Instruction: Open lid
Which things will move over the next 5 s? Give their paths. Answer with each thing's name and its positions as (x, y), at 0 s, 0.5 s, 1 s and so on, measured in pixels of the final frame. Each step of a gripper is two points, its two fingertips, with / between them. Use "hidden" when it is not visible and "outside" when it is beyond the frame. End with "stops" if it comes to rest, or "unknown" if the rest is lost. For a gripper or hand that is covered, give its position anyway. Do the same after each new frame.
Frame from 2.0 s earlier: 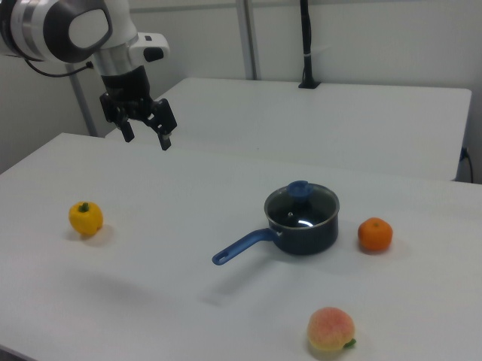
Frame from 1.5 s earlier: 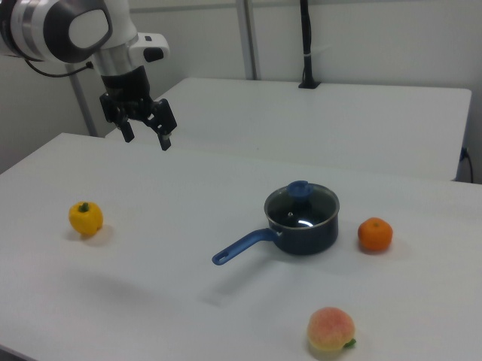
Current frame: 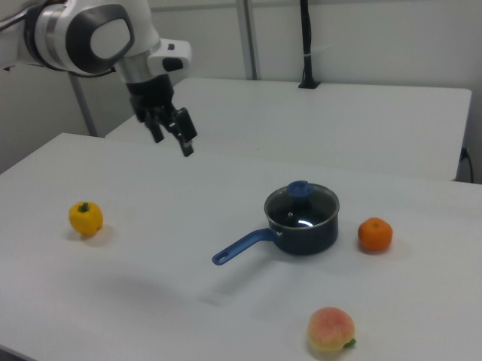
gripper: (189, 154)/(162, 142) (238, 145)/(213, 130) (285, 155)/(260, 139) (307, 174)/(283, 158) (316, 188)/(292, 173) (317, 188)/(293, 174) (322, 192)/(297, 180) (321, 193)/(297, 180) (319, 197)/(296, 182) (316, 201)/(294, 185) (314, 208)/(292, 191)

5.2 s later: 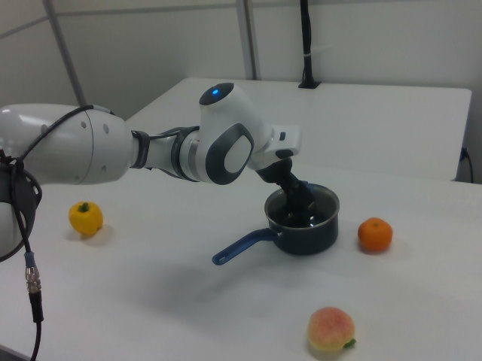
glass lid with blue knob: (302, 205) (302, 199) (302, 194) (302, 189) (258, 189) (205, 201) (144, 221) (126, 240) (137, 257) (148, 274) (151, 280)
gripper: (314, 208)/(293, 193) (311, 206)/(298, 196) (311, 204)/(299, 195) (308, 190)/(296, 181) (275, 185)/(264, 177) (210, 196)/(197, 190) (143, 217)/(126, 213) (129, 253)/(110, 249) (141, 271)/(124, 268) (155, 282)/(138, 279) (158, 284)/(136, 278)

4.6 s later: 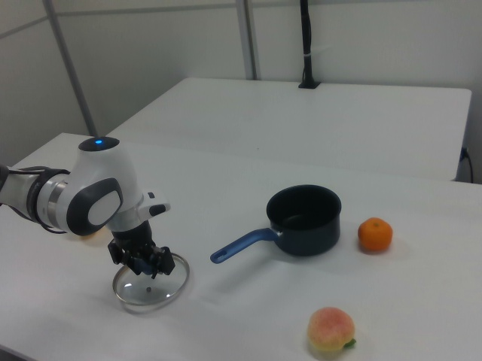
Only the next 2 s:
gripper: (158, 281)/(143, 278) (160, 273)/(130, 264) (138, 196)/(106, 186) (126, 151)/(97, 139) (170, 148)/(133, 142)

